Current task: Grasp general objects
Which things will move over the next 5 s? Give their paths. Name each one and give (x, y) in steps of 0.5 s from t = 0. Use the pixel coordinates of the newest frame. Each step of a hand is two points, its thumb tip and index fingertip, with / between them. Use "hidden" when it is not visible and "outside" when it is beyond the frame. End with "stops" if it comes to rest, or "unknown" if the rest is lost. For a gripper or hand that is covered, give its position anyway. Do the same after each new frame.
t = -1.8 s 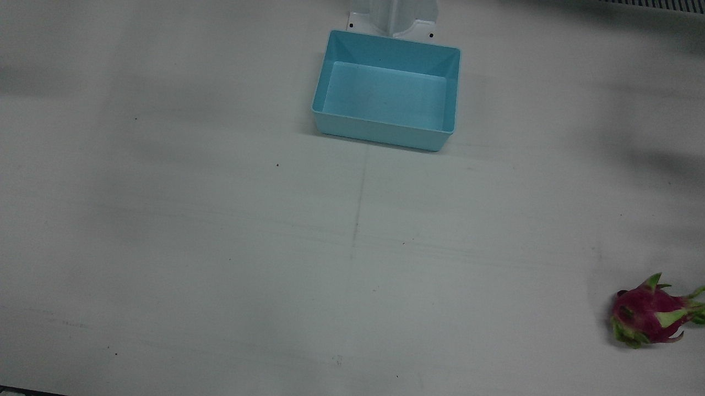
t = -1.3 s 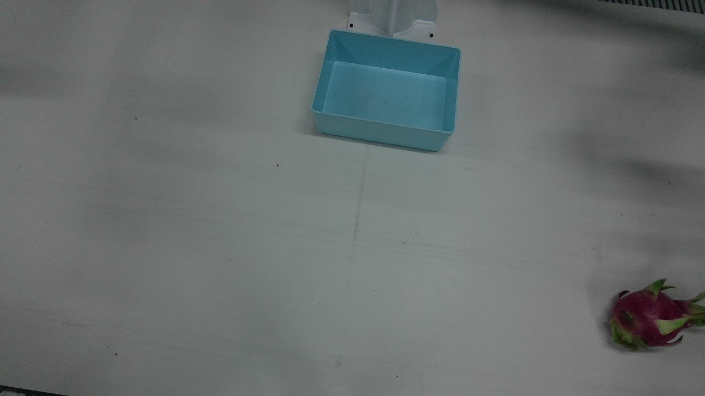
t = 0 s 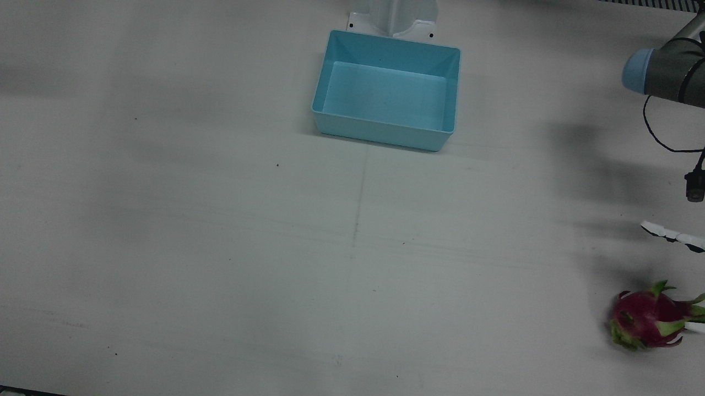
robot hand: (641, 223)/(685, 326) (642, 237)/(687, 336) (643, 252)/(688, 346) (643, 257)/(677, 353) (640, 257)/(665, 349) (635, 255)/(655, 341) (631, 257)/(647, 344) (630, 259)/(647, 348) (629, 261)/(644, 350) (626, 262)/(640, 351) (623, 263)/(636, 351)

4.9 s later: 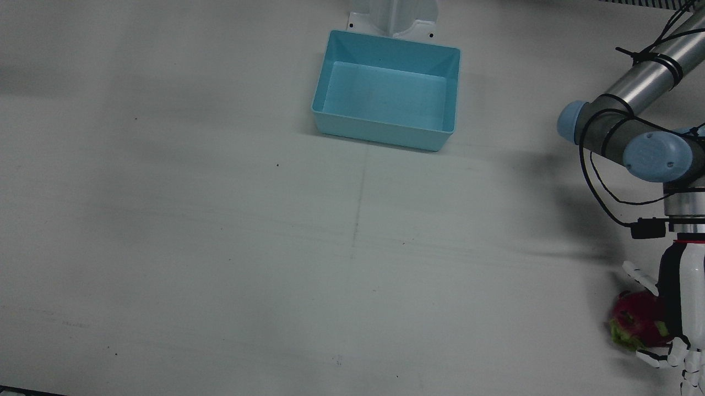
robot hand: (624, 264)/(637, 352) (620, 261)/(631, 348) (616, 257)/(626, 344) (621, 258)/(633, 345) (630, 262)/(645, 348) (637, 263)/(652, 348) (642, 263)/(655, 344) (645, 263)/(657, 343) (648, 263)/(659, 343) (652, 263)/(661, 343) (651, 265)/(665, 345)

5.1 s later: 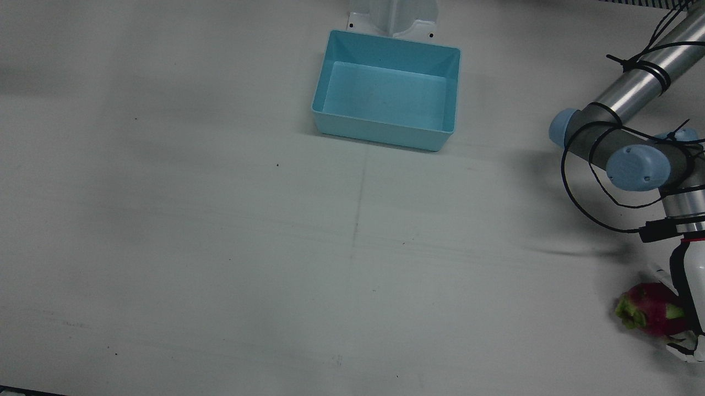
pink dragon fruit: (657, 310) (651, 311) (651, 311) (661, 310) (676, 308) (662, 285) (623, 245) (585, 206) (497, 139) (446, 95) (409, 59)
robot hand: (651, 265)/(666, 345) (621, 266)/(650, 338) (615, 266)/(647, 336) (623, 264)/(658, 335) (636, 260)/(675, 335) (629, 236)/(653, 310) (608, 196)/(599, 266) (586, 155)/(545, 222) (504, 103)/(452, 150) (454, 62)/(404, 99) (415, 24)/(369, 55)

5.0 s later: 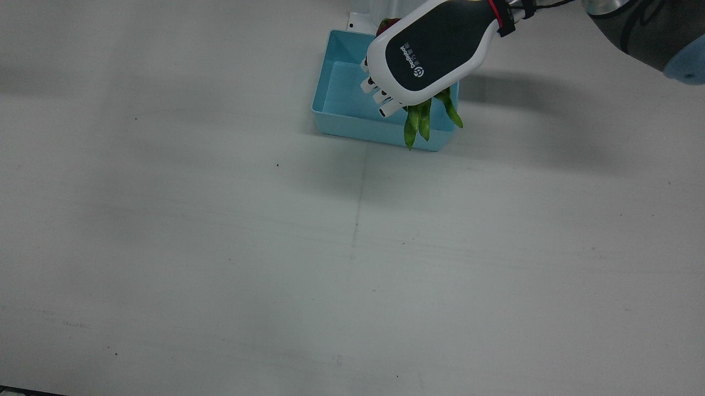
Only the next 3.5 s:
pink dragon fruit: (407, 57) (403, 47) (400, 38) (400, 32) (401, 34) (402, 35) (400, 44) (394, 66)
robot hand: (413, 22)/(367, 53) (407, 16)/(361, 41) (402, 10)/(355, 30) (399, 7)/(349, 24) (399, 7)/(346, 25) stops

